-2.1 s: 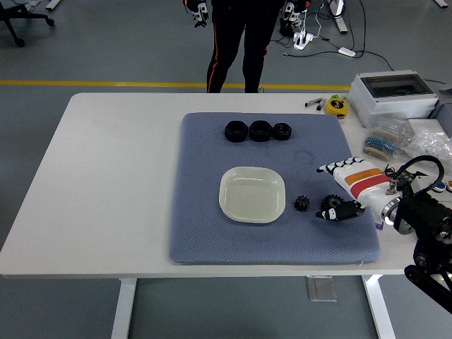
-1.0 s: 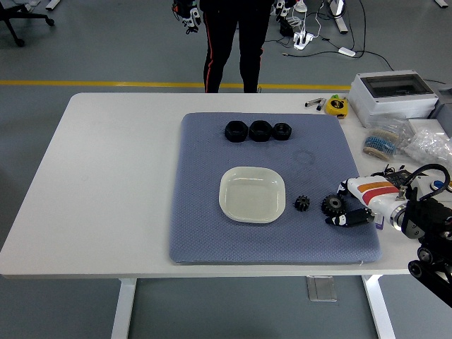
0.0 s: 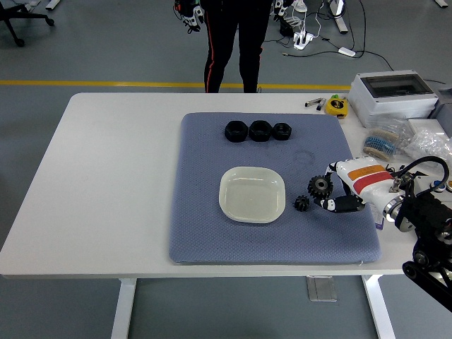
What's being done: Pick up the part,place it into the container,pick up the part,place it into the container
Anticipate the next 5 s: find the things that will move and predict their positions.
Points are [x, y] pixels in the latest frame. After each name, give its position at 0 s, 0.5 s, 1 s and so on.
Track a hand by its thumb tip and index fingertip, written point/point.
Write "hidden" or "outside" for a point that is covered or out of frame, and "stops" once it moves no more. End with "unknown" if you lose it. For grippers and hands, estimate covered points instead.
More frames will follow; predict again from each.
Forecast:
large black gear: [320, 187] [292, 193] [269, 207] stops
small black gear: [302, 203] [302, 203] [302, 203] [302, 203] [302, 203] [302, 203] [302, 203] [302, 203] [301, 203] [301, 203] [297, 194]
white and black robot hand: [315, 201]/[327, 177] [282, 197]/[290, 170] [257, 191]/[259, 159] [281, 185]/[282, 141] [295, 209]/[299, 184] [297, 213]/[304, 191] [297, 212]/[304, 196] [296, 210]/[303, 197] [296, 210]/[303, 197] [296, 209]/[304, 196] [292, 201]/[301, 188]
gloved human hand on the left: [203, 23]/[198, 31] [202, 23]/[198, 30] [200, 22]/[196, 29] [201, 23]/[196, 30] [202, 23]/[197, 30] outside outside [190, 17]/[184, 24] [193, 18]/[185, 25] [206, 23]/[198, 31] [199, 23]/[192, 30]

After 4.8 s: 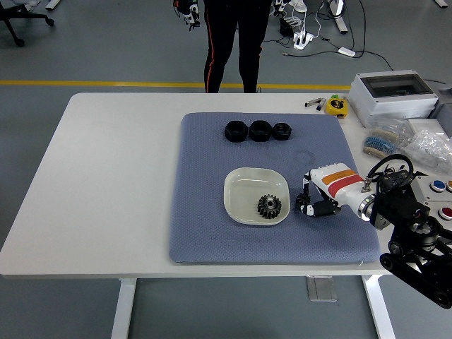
small black gear: [302, 201] [290, 184] [257, 176] [254, 179] [251, 193] stops
white and black robot hand: [297, 208]/[306, 195] [285, 190]/[294, 177] [251, 182]/[260, 169] [249, 184]/[256, 165] [249, 184]/[261, 159] [268, 122]/[285, 102] [344, 85]/[337, 66] [383, 105]/[365, 94] [383, 139]/[367, 131] [379, 146]/[365, 136] [377, 146]/[362, 137]
gloved human hand on the left: [198, 23]/[191, 30] [201, 23]/[193, 30] [198, 23]/[191, 31] [196, 29]/[189, 37] [198, 28]/[191, 36] [196, 21]/[189, 28] [201, 11]/[192, 16] [196, 11]/[187, 16] [174, 15]/[166, 20] [168, 17]/[159, 23] [168, 16]/[159, 22]
gloved human hand on the right: [274, 11]/[276, 16] [275, 13]/[277, 18] [273, 12]/[275, 18] [270, 12]/[272, 18] [273, 13]/[275, 20] [276, 18]/[279, 24] [282, 18]/[287, 24] [279, 15]/[285, 19] [257, 11]/[264, 17] [243, 10]/[250, 19] [241, 11]/[248, 20]

